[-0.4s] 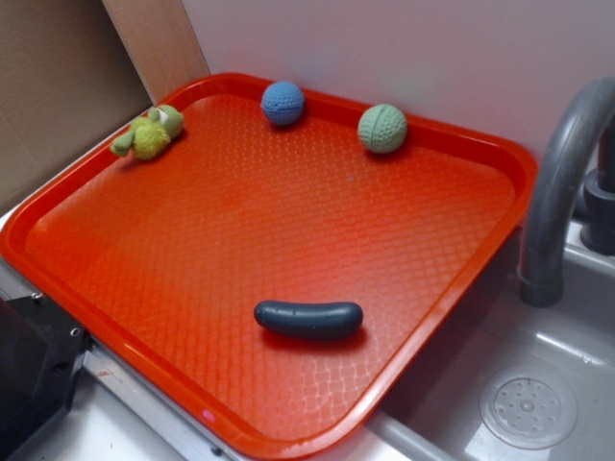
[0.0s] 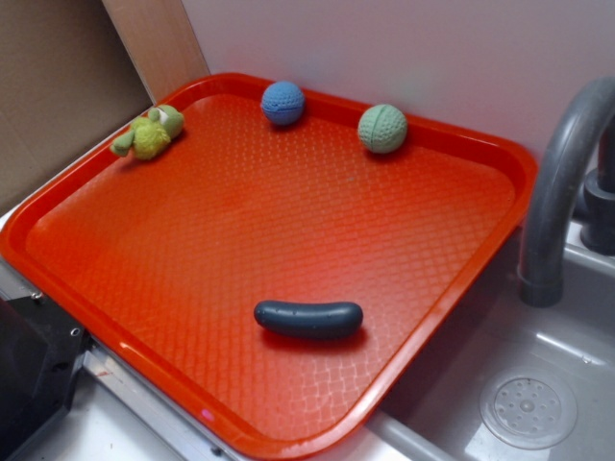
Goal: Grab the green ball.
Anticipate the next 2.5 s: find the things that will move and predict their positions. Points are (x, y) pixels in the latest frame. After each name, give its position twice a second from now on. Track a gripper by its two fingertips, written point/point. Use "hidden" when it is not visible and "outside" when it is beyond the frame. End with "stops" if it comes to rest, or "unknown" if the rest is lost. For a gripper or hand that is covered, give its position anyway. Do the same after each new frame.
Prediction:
robot's right gripper: outside (152, 62)/(204, 83) (289, 106)/(340, 126) (359, 140)/(409, 165) (382, 135)/(410, 145) (357, 115)/(380, 123)

